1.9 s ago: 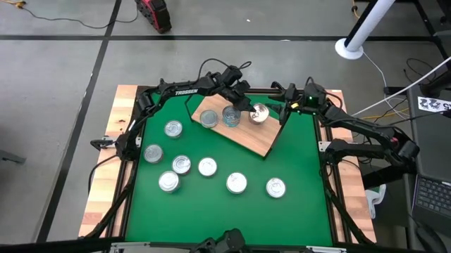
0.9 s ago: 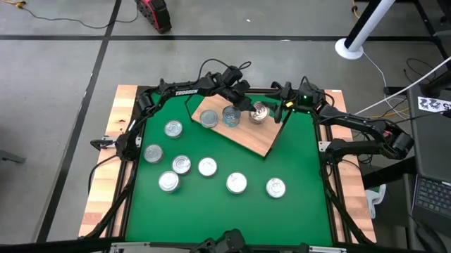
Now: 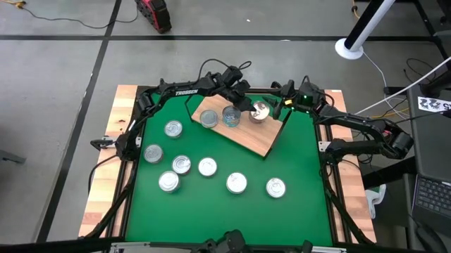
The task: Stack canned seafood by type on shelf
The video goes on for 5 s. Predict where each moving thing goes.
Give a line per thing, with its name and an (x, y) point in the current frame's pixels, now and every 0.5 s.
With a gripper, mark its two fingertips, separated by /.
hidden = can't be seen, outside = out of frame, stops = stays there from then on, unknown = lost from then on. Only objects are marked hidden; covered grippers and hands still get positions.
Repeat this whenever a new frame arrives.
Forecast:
robot's left gripper: (253, 108)/(256, 111) (254, 110)/(258, 114) (250, 104)/(255, 107) (253, 101)/(254, 106) (250, 99)/(249, 108) (237, 122)/(235, 133) (236, 143)/(233, 156) (233, 159)/(230, 172) (233, 175)/(226, 187) (234, 183)/(226, 194) (233, 183)/(227, 192)
robot's right gripper: (264, 97)/(267, 91) (264, 98)/(267, 92) (264, 99)/(267, 93) (263, 99)/(267, 94) (267, 97)/(271, 91) (276, 107)/(277, 100) (277, 127)/(276, 119) (276, 150)/(273, 141) (273, 171)/(269, 162) (265, 178)/(261, 169) (262, 178)/(259, 169)

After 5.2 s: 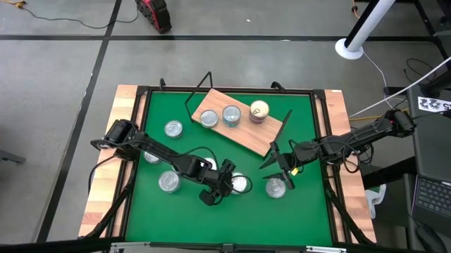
silver-lidded teal can: (237, 183) (240, 179) (240, 179) (241, 179) (241, 177) (241, 176) (240, 175) (241, 174) (242, 174) (242, 172) (242, 162)
robot's left gripper: (233, 182)/(228, 190) (233, 178)/(230, 182) (234, 177)/(230, 182) (234, 179)/(230, 183) (235, 180)/(232, 182) (234, 182)/(234, 182) (235, 182)/(235, 182) (237, 182)/(237, 182) (238, 182)/(238, 182) (239, 179)/(239, 179) (240, 173)/(240, 173)

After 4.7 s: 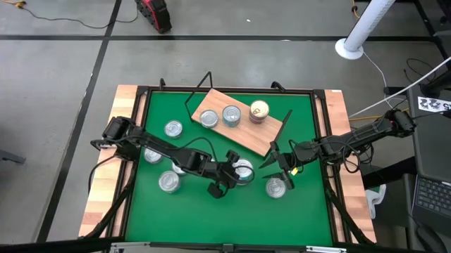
silver-lidded teal can: (242, 170) (242, 156) (240, 138) (236, 116) (232, 109) stops
robot's left gripper: (239, 177)/(239, 177) (241, 168)/(241, 168) (238, 147)/(238, 147) (235, 122)/(235, 122) (232, 116)/(232, 116) (232, 118)/(232, 118) (233, 115)/(232, 120) (234, 121)/(234, 128) (237, 153)/(235, 161) (238, 173)/(236, 179) (237, 178)/(233, 184)

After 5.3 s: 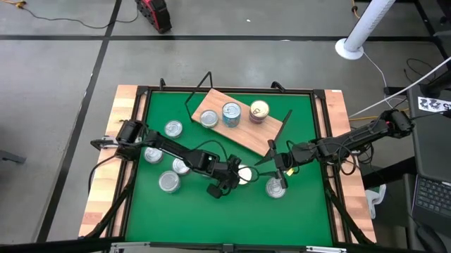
gold-lidded blue can: (242, 175) (242, 174) (241, 171) (243, 168) (244, 166) (245, 167) (248, 168) (251, 169) stops
robot's left gripper: (237, 178)/(234, 183) (236, 178)/(235, 180) (237, 179)/(237, 179) (241, 176)/(241, 176) (245, 173)/(245, 173) (248, 172)/(248, 172) (251, 169)/(251, 169) (253, 168)/(253, 168) (255, 167)/(255, 167) (256, 169)/(256, 169) (255, 173)/(255, 175)

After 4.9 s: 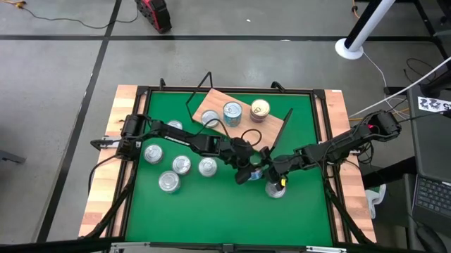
gold-lidded blue can: (254, 171) (249, 173) (253, 146) (257, 119) (262, 105) stops
robot's left gripper: (255, 172)/(255, 173) (251, 169)/(250, 173) (240, 141)/(240, 146) (238, 120)/(238, 125) (237, 116)/(238, 121) stops
robot's right gripper: (256, 175)/(253, 167) (253, 176)/(249, 168) (251, 159)/(249, 151) (258, 125)/(257, 117) (263, 108)/(263, 99) (262, 105)/(261, 97) (261, 105)/(260, 97) (261, 106)/(260, 97) (261, 106)/(260, 97) (262, 107)/(261, 97) (264, 109)/(262, 99)

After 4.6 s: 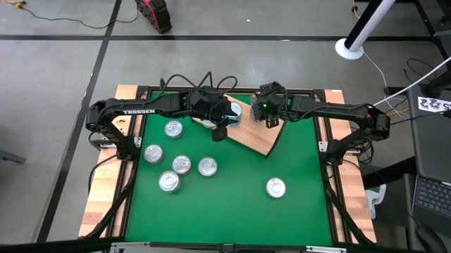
robot's left gripper: (237, 116)/(238, 121) (237, 116)/(238, 121) (237, 116)/(238, 122) (237, 116)/(238, 122) (237, 118)/(237, 123) (224, 120)/(224, 126) (211, 128)/(211, 133) (193, 131)/(193, 136) (186, 134)/(186, 139) (184, 144)/(184, 148) (184, 144)/(184, 149)

